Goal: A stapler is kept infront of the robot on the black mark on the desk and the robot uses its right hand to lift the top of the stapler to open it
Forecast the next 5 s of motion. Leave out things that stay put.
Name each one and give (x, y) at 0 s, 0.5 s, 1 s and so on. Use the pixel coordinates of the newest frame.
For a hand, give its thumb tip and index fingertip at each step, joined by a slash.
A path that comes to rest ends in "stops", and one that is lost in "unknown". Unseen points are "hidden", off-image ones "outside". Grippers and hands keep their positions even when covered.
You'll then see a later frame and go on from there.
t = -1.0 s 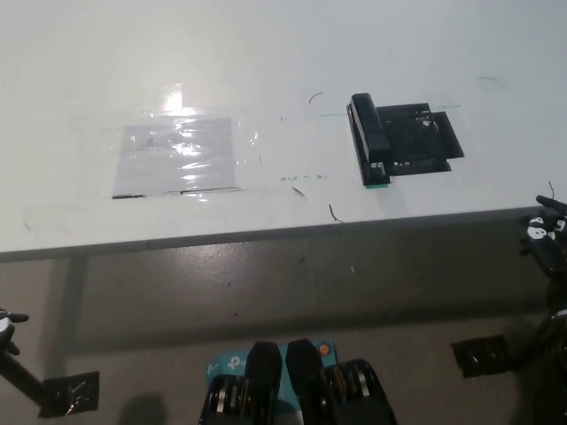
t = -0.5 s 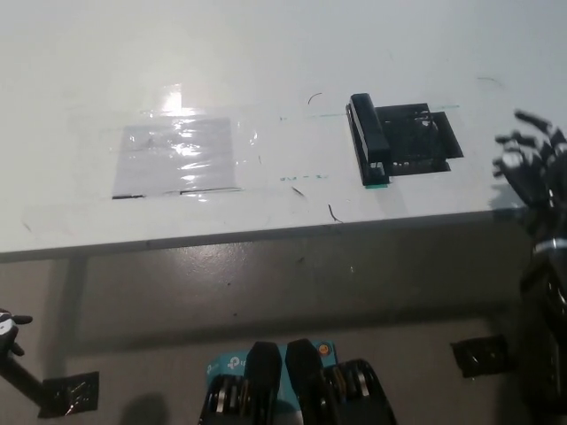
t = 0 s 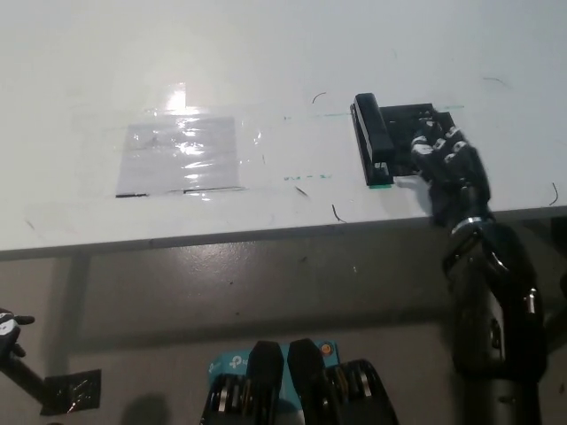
black stapler: (373, 140) (373, 140) (373, 140) (373, 140) (367, 139) (365, 132) (363, 118) (359, 107) (360, 105) (364, 112) (369, 128)
left robot hand: (14, 323)/(35, 320) (15, 317)/(35, 313) (15, 315)/(35, 310) (15, 314)/(35, 310) (16, 314)/(36, 310) (15, 321)/(35, 316) (16, 327)/(36, 322) (18, 330)/(39, 326) (21, 333)/(42, 329) stops
right robot hand: (418, 135)/(433, 112) (386, 145)/(412, 141) (399, 169)/(421, 165) (398, 172)/(420, 171) (386, 159)/(410, 160) (385, 114)/(403, 107) (369, 66)/(385, 52) (356, 39)/(369, 23) (363, 34)/(379, 21) (378, 52)/(396, 38) (392, 108)/(413, 89)

